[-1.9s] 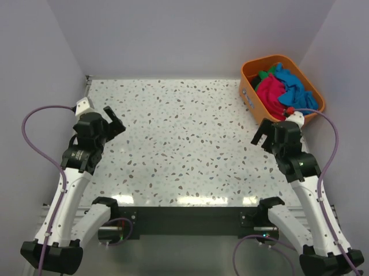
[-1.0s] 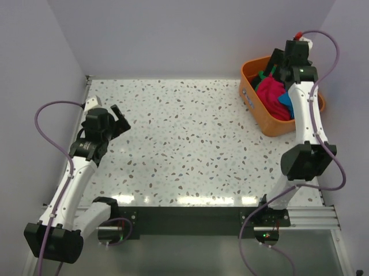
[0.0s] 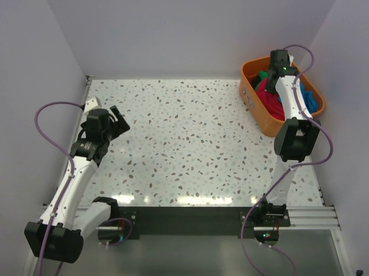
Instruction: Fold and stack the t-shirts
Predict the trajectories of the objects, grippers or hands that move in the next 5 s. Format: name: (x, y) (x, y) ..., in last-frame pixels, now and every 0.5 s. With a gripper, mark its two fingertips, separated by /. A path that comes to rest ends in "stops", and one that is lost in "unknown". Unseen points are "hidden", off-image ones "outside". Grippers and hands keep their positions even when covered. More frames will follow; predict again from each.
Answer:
red t-shirt: (272, 98) (281, 87) (201, 74) (187, 129) (195, 137) (198, 136) (198, 136) (199, 132) (185, 121) (173, 126) (170, 138)
robot's left gripper: (106, 132)/(125, 122) (105, 130)/(124, 120) (100, 125)/(120, 115) (94, 132)/(113, 120) (115, 155)/(133, 146) (133, 162)/(147, 154) (142, 159)/(148, 156) (147, 150)/(147, 150) (118, 100)/(118, 100) (26, 79)/(26, 79) (59, 73)/(59, 73)
robot's right gripper: (274, 92)/(274, 92) (283, 45)/(283, 45) (209, 13)/(209, 13) (218, 99)/(220, 99) (206, 125)/(226, 123) (171, 175)/(187, 164) (172, 175)/(182, 169) (188, 162)/(188, 162) (229, 103)/(229, 103) (303, 70)/(304, 70) (274, 50)/(274, 50)

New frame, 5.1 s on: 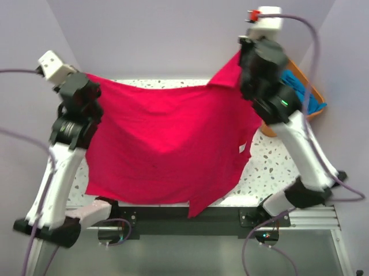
red t-shirt: (170, 141) (170, 146) (167, 144) (168, 142) (170, 132) (171, 127) (171, 127) (170, 127) (169, 128) (169, 128) (172, 133)
robot's left gripper: (78, 75)/(78, 75) (100, 94)/(115, 85) (98, 111)/(115, 100) (111, 131)/(127, 123) (115, 117)/(131, 110) (108, 122)/(124, 113) (101, 173)/(114, 157) (102, 174)/(110, 162) (105, 160)/(105, 160) (105, 160)/(105, 160) (106, 166)/(106, 166)
robot's right gripper: (252, 40)/(252, 40) (199, 80)/(216, 77) (205, 95)/(225, 95) (200, 125)/(217, 124) (203, 105)/(219, 105) (203, 107)/(221, 105) (211, 135)/(231, 135) (218, 148)/(238, 150) (204, 175)/(223, 172) (203, 177)/(214, 177) (216, 182)/(216, 182)

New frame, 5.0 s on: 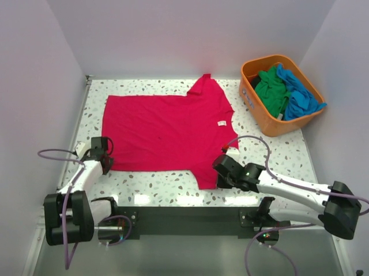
red t-shirt: (172, 133) (174, 134) (173, 128) (173, 124) stops
robot's left gripper: (107, 167)/(107, 167) (109, 168)/(109, 168) (110, 154)/(110, 154) (107, 146)/(116, 133) (101, 141)/(112, 125) (102, 151)/(115, 136) (102, 151)/(115, 136) (103, 151)/(116, 136) (112, 152)/(125, 139) (108, 150)/(121, 137) (108, 150)/(121, 137)
robot's right gripper: (217, 183)/(217, 183) (218, 171)/(218, 171) (217, 140)/(217, 140) (210, 123)/(211, 123) (200, 130)/(218, 129) (189, 135)/(205, 134) (179, 110)/(195, 111) (199, 125)/(217, 120) (205, 133)/(221, 125) (214, 121)/(230, 113) (213, 117)/(230, 110)

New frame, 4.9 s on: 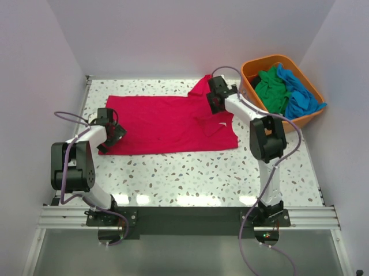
red t-shirt: (171, 122) (171, 122) (171, 122) (171, 122) (171, 122) (171, 122) (172, 124) (177, 132) (182, 144) stops
robot's left gripper: (108, 150)/(121, 137) (108, 150)/(121, 137) (108, 150)/(121, 137) (108, 150)/(121, 137) (108, 150)/(121, 137) (108, 150)/(121, 137) (110, 144)/(123, 132) (111, 157)/(124, 144) (105, 155)/(119, 141) (107, 119)/(122, 108) (117, 114)/(129, 108)
robot's right gripper: (220, 110)/(237, 104) (201, 134)/(213, 128) (208, 132)/(210, 131) (211, 127)/(211, 127) (217, 112)/(217, 112) (210, 116)/(227, 109) (204, 135)/(221, 133) (213, 153)/(231, 154) (216, 150)/(235, 151) (206, 124)/(225, 126) (210, 124)/(229, 125)

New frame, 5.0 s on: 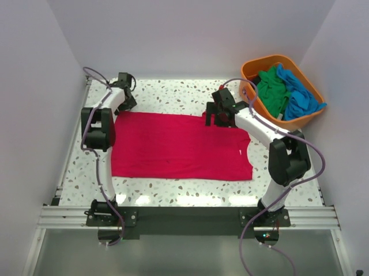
red t-shirt: (182, 145) (182, 145) (182, 145) (182, 145) (181, 146) (180, 150) (179, 153) (178, 152) (179, 156) stops
robot's left gripper: (118, 114)/(129, 109) (120, 114)/(120, 114) (119, 116)/(119, 116) (119, 116)/(119, 116) (119, 117)/(119, 117) (116, 128)/(116, 128) (113, 128)/(113, 128) (112, 121)/(112, 121) (112, 138)/(112, 138) (105, 147)/(115, 140) (103, 141)/(119, 129)
robot's right gripper: (210, 124)/(229, 125) (211, 118)/(230, 120) (209, 101)/(224, 103) (216, 100)/(224, 101) (221, 102)/(221, 102) (231, 112)/(232, 112) (238, 126)/(239, 126) (238, 133)/(238, 133) (236, 148)/(236, 148) (233, 162)/(238, 163) (219, 156)/(238, 157)

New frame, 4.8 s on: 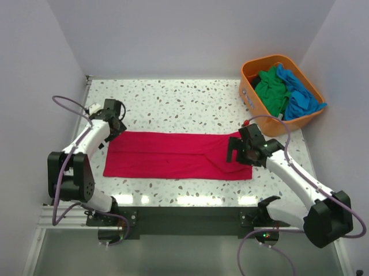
red t-shirt: (179, 156) (178, 156) (170, 152) (176, 139) (183, 135) (186, 137) (186, 137) (186, 137) (186, 137) (186, 137) (185, 140)
robot's left gripper: (101, 145)/(117, 133) (112, 142)/(128, 131) (114, 149)/(130, 139) (125, 160)/(141, 150) (170, 179)/(186, 169) (176, 185)/(195, 179) (144, 176)/(163, 168) (150, 183)/(161, 180) (159, 184)/(162, 183) (158, 186)/(163, 184) (160, 189)/(160, 189)
robot's right gripper: (227, 160)/(247, 163) (210, 159)/(228, 161) (198, 142)/(215, 146) (183, 106)/(198, 108) (186, 89)/(199, 95) (186, 86)/(199, 91) (204, 88)/(223, 92) (201, 179)/(219, 178) (202, 192)/(216, 191) (204, 192)/(208, 192) (206, 194)/(206, 194)

